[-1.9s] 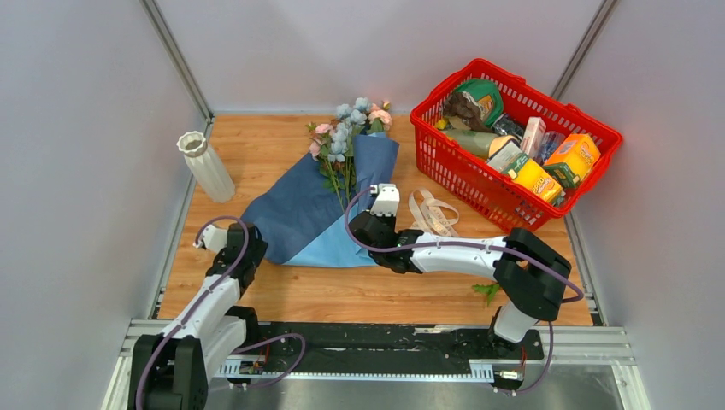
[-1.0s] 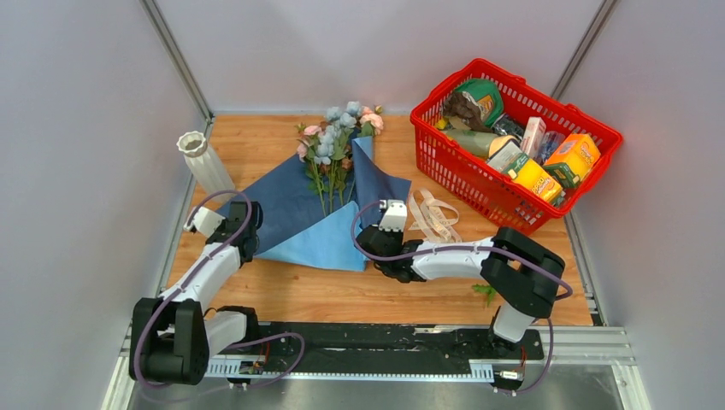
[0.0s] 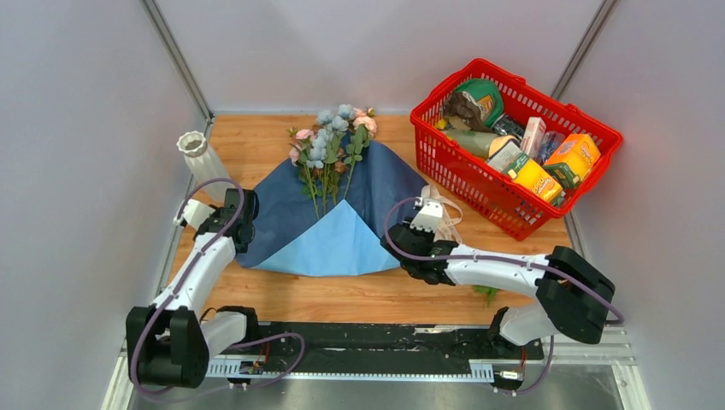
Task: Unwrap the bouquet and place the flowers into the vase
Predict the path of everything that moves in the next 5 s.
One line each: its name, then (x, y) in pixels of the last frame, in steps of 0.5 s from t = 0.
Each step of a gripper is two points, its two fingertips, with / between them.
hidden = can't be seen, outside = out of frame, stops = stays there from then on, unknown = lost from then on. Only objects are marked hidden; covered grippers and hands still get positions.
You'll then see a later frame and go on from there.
cream ribbon: (438, 222) (433, 230) (439, 232) (439, 232) (439, 232) (439, 232) (439, 232) (439, 232) (439, 233) (439, 234) (447, 243)
robot's left gripper: (220, 243)/(226, 229) (231, 226)/(242, 211) (259, 213)/(274, 203) (278, 222)/(292, 216) (292, 227)/(306, 222) (309, 242)/(322, 237) (307, 239)/(320, 234) (305, 233)/(318, 228) (298, 227)/(311, 223) stops
robot's right gripper: (406, 237)/(414, 238) (441, 242)/(448, 245) (476, 259)/(483, 266) (450, 227)/(472, 238) (444, 242)/(463, 251) (472, 256)/(472, 256) (463, 230)/(476, 239) (444, 229)/(464, 236) (433, 234)/(453, 242) (439, 230)/(449, 234) (466, 243)/(466, 243)

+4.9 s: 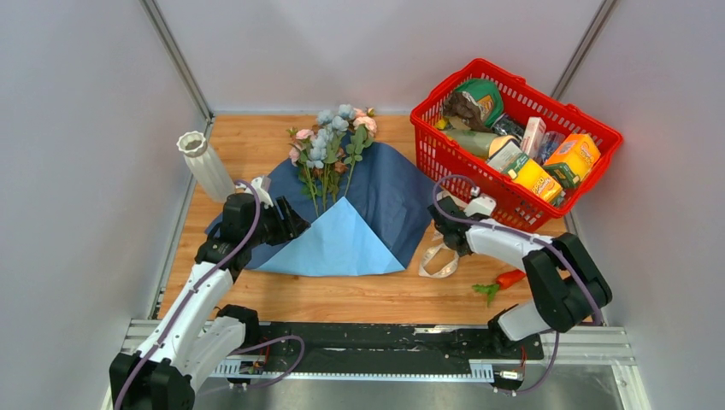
blue wrapping paper: (335, 213) (336, 212) (336, 212) (336, 212) (336, 212) (336, 213) (337, 217) (338, 224) (338, 231) stops
cream ribbon: (445, 241) (465, 261) (469, 264) (470, 262) (470, 261) (472, 255) (475, 251) stops
robot's left gripper: (294, 228)/(308, 224) (294, 228)/(308, 224) (296, 222)/(311, 216) (304, 212)/(318, 207) (316, 224)/(327, 219) (311, 264)/(320, 261) (302, 254)/(312, 250) (284, 218)/(298, 214) (288, 220)/(301, 216) (303, 204)/(315, 202) (336, 180)/(346, 181)
robot's right gripper: (463, 241)/(463, 241) (491, 264)/(491, 264) (481, 241)/(500, 253) (450, 214)/(468, 219) (430, 214)/(448, 214) (409, 228)/(422, 226) (346, 270)/(356, 264) (356, 301)/(365, 296) (340, 301)/(350, 296) (343, 307)/(354, 303) (365, 278)/(378, 273)

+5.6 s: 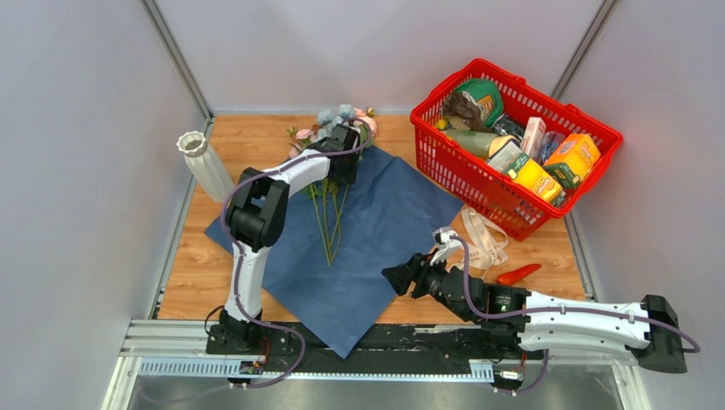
peach rose stem: (355, 159) (356, 160) (350, 131) (279, 81) (183, 48) (164, 58) (178, 60) (183, 59) (183, 58) (186, 66) (187, 90)
robot's left gripper: (346, 180)/(352, 181) (353, 184)/(353, 184) (355, 167)/(355, 167) (298, 117)/(298, 117) (202, 87)/(202, 87) (177, 86)/(177, 86) (188, 82)/(188, 82) (183, 84)/(183, 84) (182, 79)/(182, 79) (192, 89)/(192, 89) (186, 102)/(186, 102)
robot's right gripper: (384, 271)/(398, 267) (390, 269)/(404, 266) (387, 274)/(414, 268) (388, 275)/(416, 270) (389, 273)/(416, 269) (387, 276)/(415, 271) (382, 275)/(411, 269) (381, 274)/(411, 267) stops

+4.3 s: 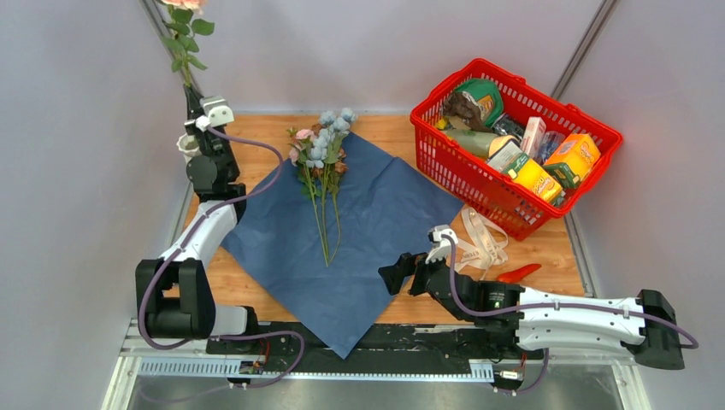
peach rose stem: (186, 59) (187, 82) (188, 106) (189, 119) stops
robot's left gripper: (187, 83)/(187, 83) (189, 94)/(189, 94) (170, 120)/(184, 113) (173, 132)/(196, 123) (210, 180)/(231, 175) (271, 216)/(288, 217) stops
robot's right gripper: (380, 270)/(409, 262) (380, 270)/(409, 262) (383, 269)/(409, 260) (388, 263)/(415, 255) (373, 250)/(405, 244) (341, 233)/(373, 230) (332, 213)/(344, 212) (325, 215)/(331, 214) (323, 216)/(331, 215) (323, 212)/(328, 212) (324, 210)/(327, 209)

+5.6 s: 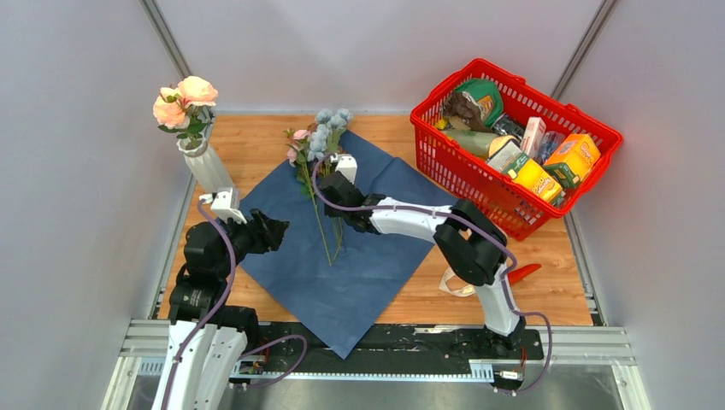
light blue flower stem: (328, 160) (332, 145) (324, 136) (323, 151) (334, 149) (316, 159) (306, 159) (296, 148) (256, 106) (217, 63) (205, 56)
robot's left gripper: (270, 221)/(288, 221) (279, 220)/(296, 220) (305, 197)/(318, 199) (321, 192)/(330, 198) (322, 203)/(332, 211) (324, 202)/(332, 211) (329, 202)/(330, 203) (309, 178)/(309, 178) (242, 103)/(242, 103) (208, 71)/(208, 71) (194, 70)/(194, 70)
robot's right gripper: (330, 200)/(330, 200) (337, 197)/(338, 197) (341, 215)/(341, 215) (339, 241)/(340, 241) (347, 241)/(348, 240) (340, 249)/(340, 248) (337, 257)/(337, 257) (331, 267)/(351, 246) (338, 260)/(360, 240) (339, 260)/(362, 240) (343, 255)/(365, 235)

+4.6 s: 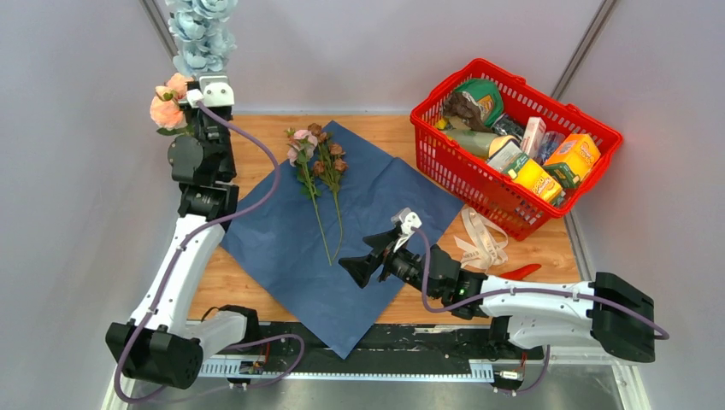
light blue flower stem: (205, 51) (204, 58) (206, 65) (219, 80) (232, 101) stops
rust brown flower stem: (331, 174) (331, 174) (331, 174) (331, 174) (331, 174) (331, 174) (331, 174) (331, 174) (331, 174) (333, 178) (344, 188)
robot's left gripper: (198, 68)/(198, 68) (195, 71)/(195, 71) (194, 92)/(194, 92) (194, 123)/(213, 121) (196, 151)/(216, 148) (231, 172)/(253, 172) (273, 224)/(290, 227) (269, 221)/(287, 224) (267, 221)/(285, 223) (270, 222)/(287, 224) (280, 225)/(296, 225)
robot's right gripper: (340, 259)/(362, 239) (344, 255)/(367, 234) (349, 255)/(372, 234) (358, 253)/(381, 234) (355, 257)/(380, 243) (341, 238)/(367, 233) (336, 218)/(350, 217) (334, 219)/(343, 218) (339, 217)/(341, 217) (341, 216)/(341, 216) (355, 230)/(357, 229)

